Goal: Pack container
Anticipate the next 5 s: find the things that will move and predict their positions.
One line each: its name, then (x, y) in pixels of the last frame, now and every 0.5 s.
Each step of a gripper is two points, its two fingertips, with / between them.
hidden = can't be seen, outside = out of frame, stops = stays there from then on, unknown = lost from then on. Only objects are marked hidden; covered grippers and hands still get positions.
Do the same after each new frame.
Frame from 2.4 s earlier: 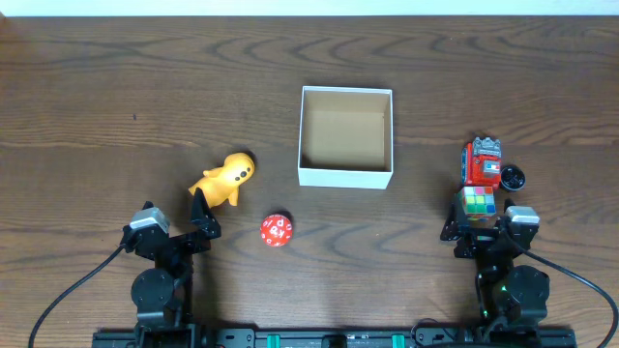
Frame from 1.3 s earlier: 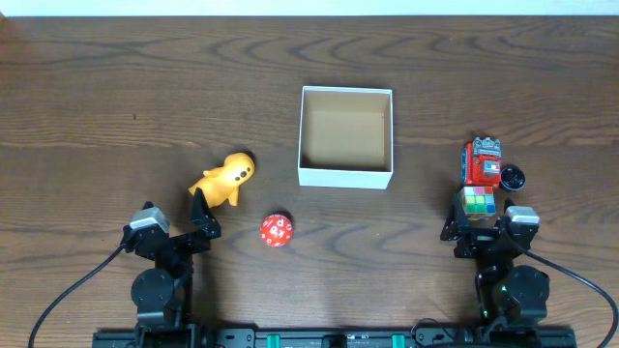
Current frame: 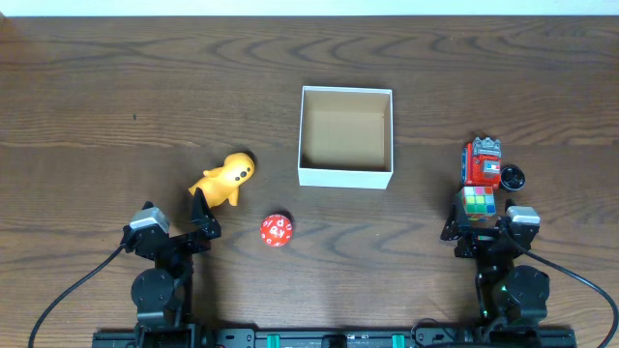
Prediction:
robot's right gripper: (458, 196)/(507, 201) (463, 191)/(513, 196) (509, 148)/(575, 160) (518, 125)/(583, 134) (507, 126)/(561, 138) (485, 132)/(533, 140) (468, 144)/(513, 151) (464, 153)/(507, 159) (465, 155)/(505, 161) (464, 161)/(503, 167) (468, 161)/(498, 166)

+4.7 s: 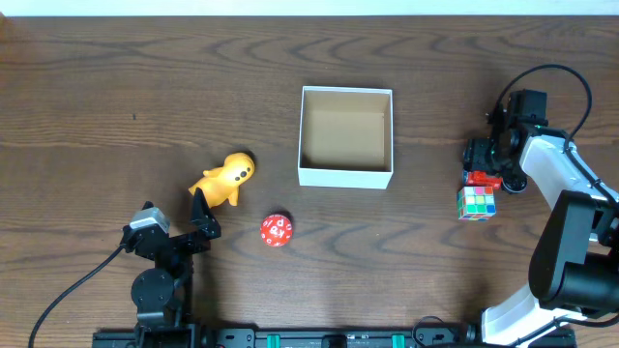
red toy truck: (483, 163) (478, 156) (461, 127) (399, 114) (353, 115) (351, 112) (352, 112) (356, 116) (355, 122) (353, 123) hidden
robot's right gripper: (468, 161)/(498, 166) (463, 161)/(493, 165) (448, 126)/(482, 126) (389, 123)/(423, 105) (346, 124)/(371, 95) (337, 126)/(351, 94) (344, 133)/(356, 103) (351, 132)/(364, 101) (351, 138)/(364, 104) (342, 134)/(353, 103) (339, 110)/(340, 109)

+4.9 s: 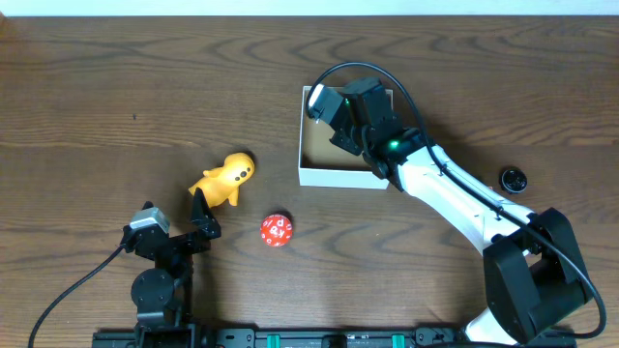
robot's right gripper: (339, 112)/(342, 108) (339, 104)/(339, 104) (344, 109)/(344, 109) (353, 110)/(353, 110) (355, 120)/(355, 120) (357, 117)/(357, 117) (353, 104)/(353, 104) (353, 103)/(353, 103) (355, 103)/(355, 103) (355, 106)/(355, 106) (361, 107)/(361, 107)

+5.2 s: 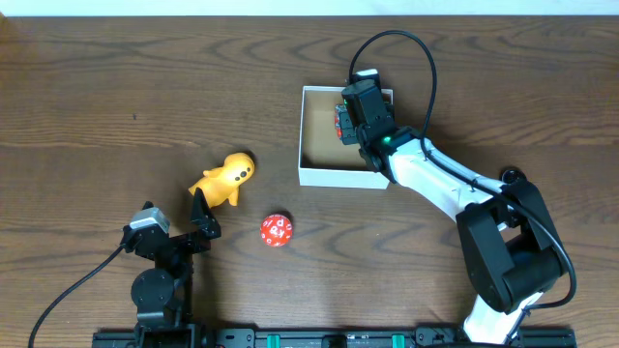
robot's right gripper: (361, 110)/(361, 110) (365, 109)/(365, 109) (357, 107)/(357, 107) (348, 135)/(348, 135) (345, 136)/(345, 136) (347, 135)/(347, 135) (354, 132)/(354, 132) (352, 128)/(352, 128) (353, 139)/(353, 139) (350, 131)/(350, 131) (351, 122)/(351, 122)

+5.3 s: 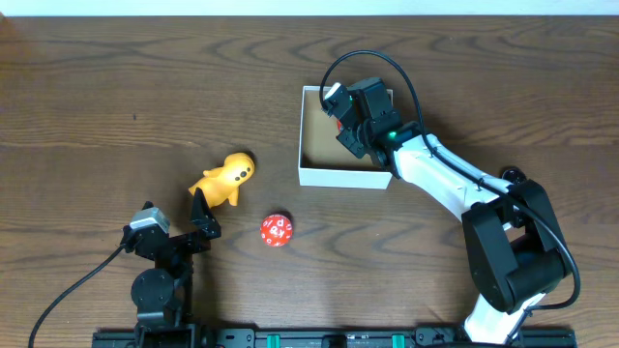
multicolored puzzle cube: hidden hidden (476, 203) (476, 203) (476, 203) (476, 203) (476, 203) (470, 201) (431, 177) (383, 147) (336, 117)
robot's right gripper: (352, 120)/(352, 120) (349, 112)/(350, 112) (389, 120)/(442, 101) (479, 190)/(539, 197) (453, 195)/(504, 201) (455, 193)/(503, 200) (448, 198)/(493, 204) (453, 201)/(479, 204) (439, 152)/(465, 155) (360, 112)/(386, 107) (319, 112)/(345, 104)

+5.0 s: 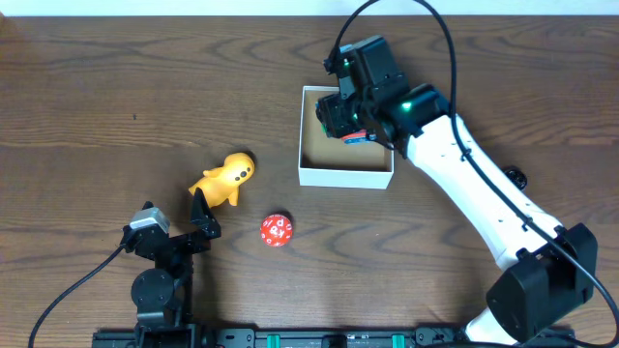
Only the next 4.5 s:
multicolored puzzle cube: (336, 117) (339, 130) (342, 144) (340, 152) (333, 146) (327, 143) (323, 142) (322, 144) (323, 152) (323, 159)
robot's right gripper: (319, 112)/(345, 104) (323, 121)/(349, 115) (326, 144)/(351, 138) (327, 158)/(351, 151) (315, 147)/(340, 140) (310, 126)/(336, 121) (307, 136)/(331, 133) (304, 132)/(328, 129) (302, 130)/(331, 127) (310, 134)/(335, 130)

